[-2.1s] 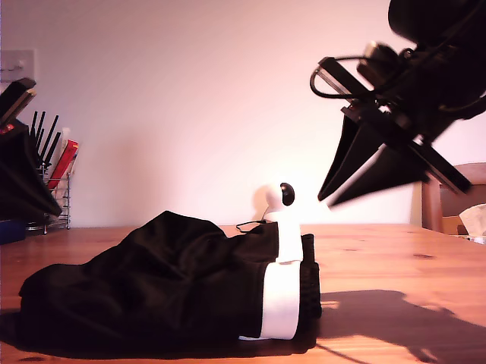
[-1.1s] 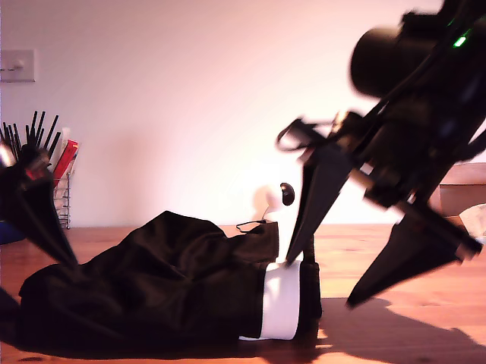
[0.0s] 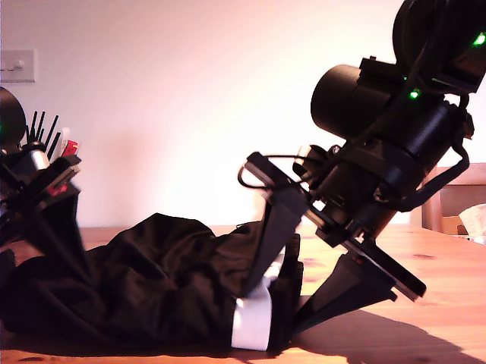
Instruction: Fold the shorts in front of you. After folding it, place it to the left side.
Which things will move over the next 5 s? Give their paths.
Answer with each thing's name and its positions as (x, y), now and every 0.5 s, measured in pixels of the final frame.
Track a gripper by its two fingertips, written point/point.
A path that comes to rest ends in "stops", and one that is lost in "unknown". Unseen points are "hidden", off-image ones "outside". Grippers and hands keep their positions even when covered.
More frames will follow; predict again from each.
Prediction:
black shorts with white trim: (158, 288) (153, 301) (149, 311) (158, 295) (167, 279) (172, 280) (183, 277) (199, 267) (199, 262) (199, 256) (198, 249)
left gripper: (91, 285)/(30, 294) (52, 297)/(18, 303) (19, 303)/(9, 307) (51, 258)/(40, 263) (83, 212)/(72, 219) (96, 194)/(86, 202) (112, 174)/(104, 184) (131, 149)/(125, 160) (132, 139)/(126, 151) (133, 133)/(127, 145) (135, 133)/(129, 145)
right gripper: (241, 297)/(286, 335) (262, 297)/(298, 317) (281, 293)/(309, 298) (275, 248)/(305, 262) (270, 204)/(300, 225) (230, 183)/(255, 194) (185, 178)/(209, 180) (145, 191)/(171, 189) (167, 257)/(198, 249) (185, 287)/(216, 275) (199, 276)/(222, 264)

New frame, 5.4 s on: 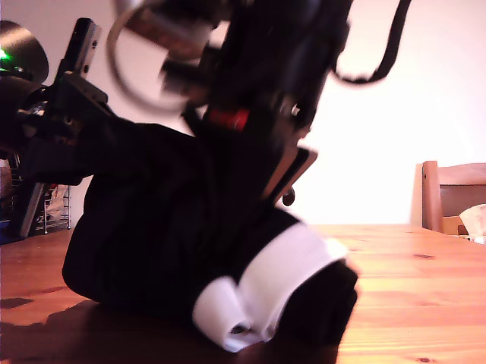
black shorts with white trim: (197, 243) (215, 247) (230, 254) (214, 289) (213, 291) (239, 283) (244, 282) (260, 284) (263, 284) (261, 282) (259, 280)
left gripper: (137, 132)/(131, 144) (116, 143)/(110, 156) (108, 151)/(101, 163) (116, 191)/(107, 200) (118, 182)/(108, 191) (146, 141)/(135, 167) (173, 134)/(145, 182) (175, 173)/(160, 196) (179, 168)/(167, 189) (172, 172)/(162, 188) (163, 177)/(156, 187)
right gripper: (211, 267)/(228, 254) (237, 248)/(252, 237) (260, 197)/(275, 193) (246, 277)/(263, 266) (240, 288)/(257, 279) (267, 288)/(283, 280) (267, 281)/(284, 275) (288, 274)/(304, 269) (292, 276)/(307, 271) stops

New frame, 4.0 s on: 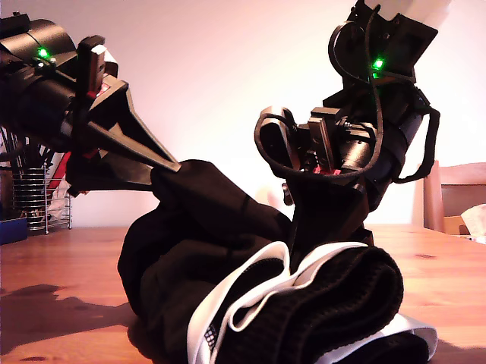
black shorts with white trim: (264, 284) (261, 282) (259, 280) (257, 278) (257, 278) (257, 278) (258, 280) (272, 289) (284, 293) (262, 280) (190, 270)
left gripper: (179, 168)/(167, 188) (171, 173)/(162, 188) (163, 178)/(156, 187) (154, 183)/(150, 187) (149, 150)/(143, 160) (144, 117)/(135, 133) (177, 146)/(172, 153) (218, 215)/(213, 220) (222, 258)/(216, 263) (196, 261)/(190, 265) (157, 247)/(151, 251)
right gripper: (292, 276)/(308, 271) (292, 277)/(308, 271) (292, 278)/(308, 272) (292, 278)/(308, 273) (292, 278)/(308, 273) (292, 278)/(308, 273) (291, 278)/(306, 273) (300, 280)/(314, 275) (304, 266)/(317, 262) (281, 221)/(293, 222) (278, 180)/(293, 197)

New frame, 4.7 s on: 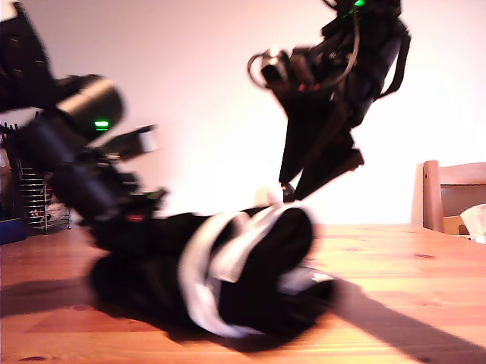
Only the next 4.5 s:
black shorts with white trim: (216, 271) (173, 270) (130, 268) (95, 268) (74, 264) (46, 258) (24, 253) stops
left gripper: (163, 256)/(157, 260) (153, 240)/(147, 244) (143, 224)/(137, 228) (137, 224)/(132, 228) (110, 233)/(105, 238) (71, 226)/(66, 230) (50, 200)/(46, 204) (101, 137)/(98, 141) (136, 111)/(133, 116) (141, 83)/(138, 89)
right gripper: (281, 183)/(297, 199) (276, 178)/(291, 195) (272, 172)/(285, 191) (269, 170)/(278, 184) (268, 172)/(275, 179) (267, 172)/(273, 178) (261, 171)/(267, 176) (251, 171)/(256, 176) (283, 143)/(286, 148) (320, 91)/(323, 96)

